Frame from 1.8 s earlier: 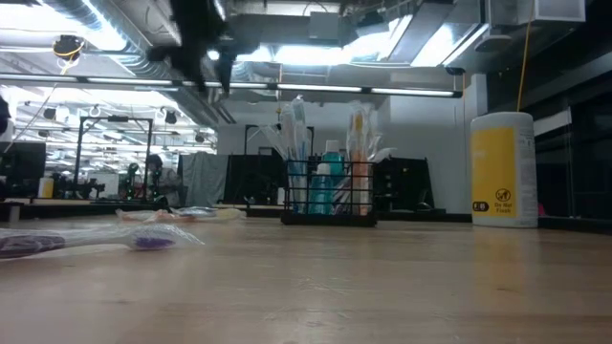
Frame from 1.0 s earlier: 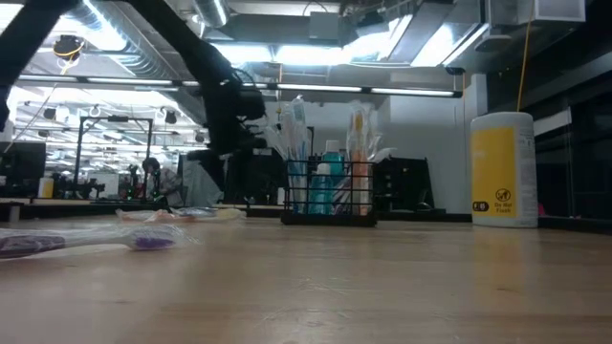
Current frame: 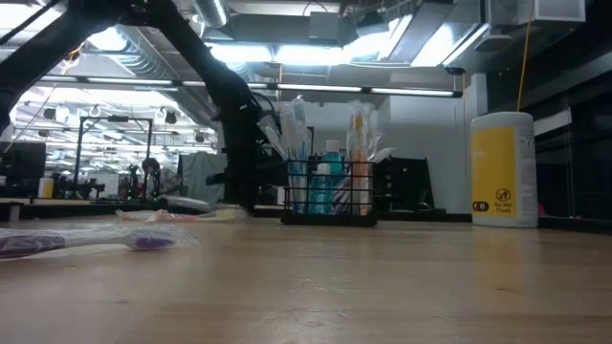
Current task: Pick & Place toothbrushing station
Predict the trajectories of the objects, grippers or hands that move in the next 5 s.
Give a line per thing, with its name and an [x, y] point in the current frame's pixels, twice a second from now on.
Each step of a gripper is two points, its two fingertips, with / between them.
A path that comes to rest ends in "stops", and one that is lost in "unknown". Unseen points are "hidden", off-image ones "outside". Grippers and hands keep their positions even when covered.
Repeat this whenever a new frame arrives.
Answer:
wrapped blue toothbrush: [199, 204] [262, 118] [303, 94] [302, 110] [303, 130] [307, 116] [304, 133] [302, 144] [300, 151] stops
robot's left gripper: [251, 214]/[251, 214] [291, 96]/[291, 95] [319, 44]/[319, 43] [302, 65]/[303, 65] [310, 77]/[310, 77] [307, 66]/[307, 66] [312, 87]/[313, 87] [310, 107]/[314, 106] [309, 86]/[321, 81] [304, 110]/[316, 104] [300, 119]/[313, 114]

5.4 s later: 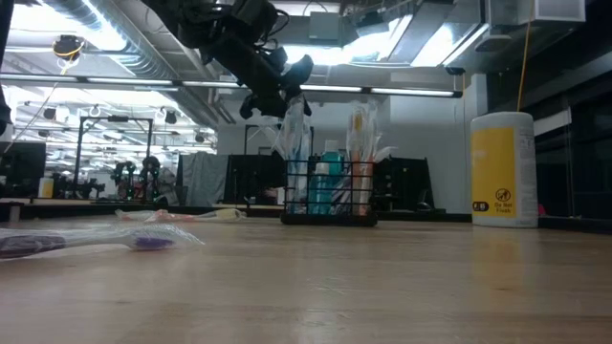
wrapped blue toothbrush: [298, 153] [301, 153] [303, 153] [306, 151] [309, 140] [311, 133] [308, 143] [304, 154] stops
robot's left gripper: [302, 120]/[311, 115] [305, 126]/[313, 122] [312, 115]/[312, 115] [323, 101]/[323, 101] [325, 82]/[325, 82] [325, 90]/[325, 90] [317, 105]/[317, 105] [311, 105]/[320, 100] [234, 107]/[246, 105] [199, 171]/[195, 172] [235, 204]/[231, 205]

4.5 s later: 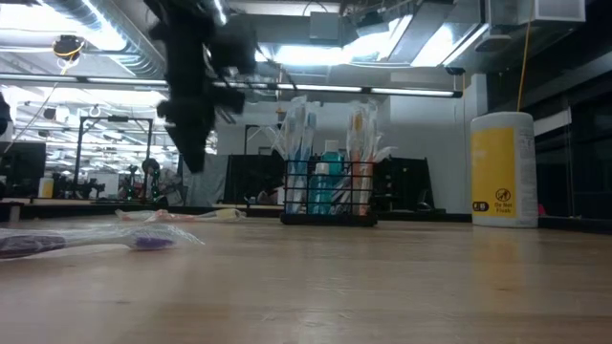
wrapped orange toothbrush: [180, 215] [180, 215] [180, 215] [180, 215] [180, 215] [180, 215] [179, 215] [178, 216] [165, 220] [158, 222] [160, 223]
orange toothbrush with yellow bristles: [184, 217] [184, 217] [184, 217] [184, 217] [184, 217] [184, 217] [183, 218] [180, 219] [158, 225] [144, 230] [144, 230]
robot's left gripper: [199, 171]/[195, 172] [235, 204]/[231, 205] [233, 204]/[230, 205] [233, 187]/[234, 187] [219, 190]/[224, 187] [214, 197]/[228, 194] [214, 204]/[232, 200] [212, 214]/[230, 211] [200, 218]/[221, 213] [200, 219]/[223, 216] [198, 208]/[222, 203]

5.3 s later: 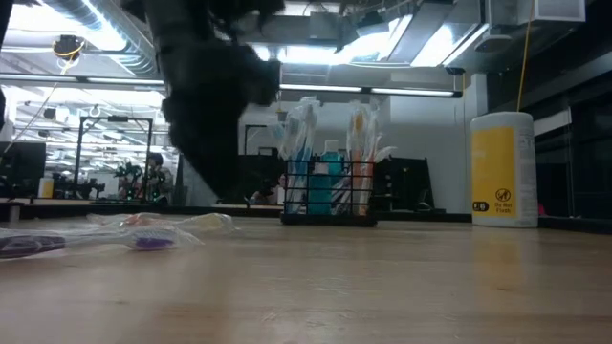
wrapped orange toothbrush: [161, 223] [161, 223] [161, 223] [164, 223] [241, 166] [317, 110] [366, 79] [372, 90] [376, 102] [374, 112] [371, 135]
orange toothbrush with yellow bristles: [144, 230] [144, 230] [144, 230] [147, 231] [165, 232] [183, 233] [195, 234] stops
robot's left gripper: [221, 197]/[230, 190] [242, 196]/[220, 205] [241, 209]/[220, 215] [233, 237]/[215, 243] [269, 188]/[269, 188] [366, 24]/[366, 24] [370, 9]/[370, 9] [388, 20]/[388, 19] [390, 40]/[390, 40] [386, 52]/[386, 52] [382, 78]/[382, 78]

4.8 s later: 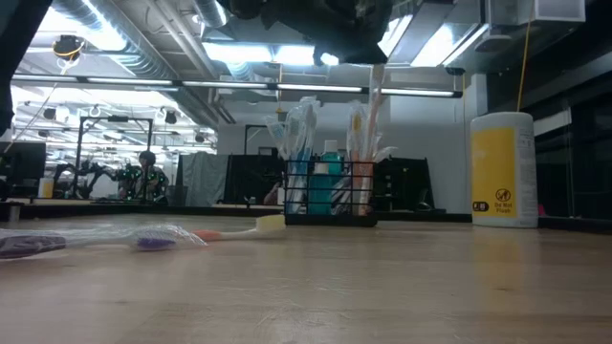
wrapped orange toothbrush: [372, 120] [369, 156] stops
orange toothbrush with yellow bristles: [195, 234] [194, 234] [194, 234] [194, 234] [194, 234] [192, 235] [214, 212] [269, 155] [325, 97] [359, 76] [361, 109]
robot's left gripper: [386, 60]/[386, 60] [384, 109]/[384, 108] [377, 88]/[387, 83] [301, 68]/[310, 56] [224, 173]/[240, 168] [249, 218]/[266, 220] [246, 236]/[263, 239] [251, 248]/[252, 248] [362, 69]/[363, 68] [370, 16]/[370, 16] [372, 57]/[373, 57]

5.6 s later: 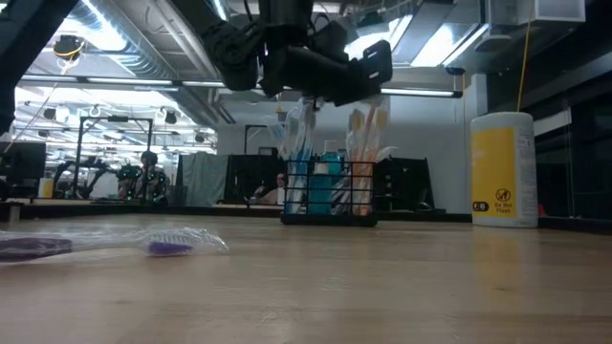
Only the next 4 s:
wrapped purple toothbrush: [99, 244] [99, 244] [99, 244] [99, 244] [99, 244] [99, 244] [106, 228] [134, 166] hidden
robot's left gripper: [379, 91]/[379, 91] [374, 113]/[379, 111] [368, 75]/[384, 68] outside [94, 129]/[104, 112] [164, 235]/[185, 216] [170, 263]/[182, 255] [312, 96]/[312, 96] outside

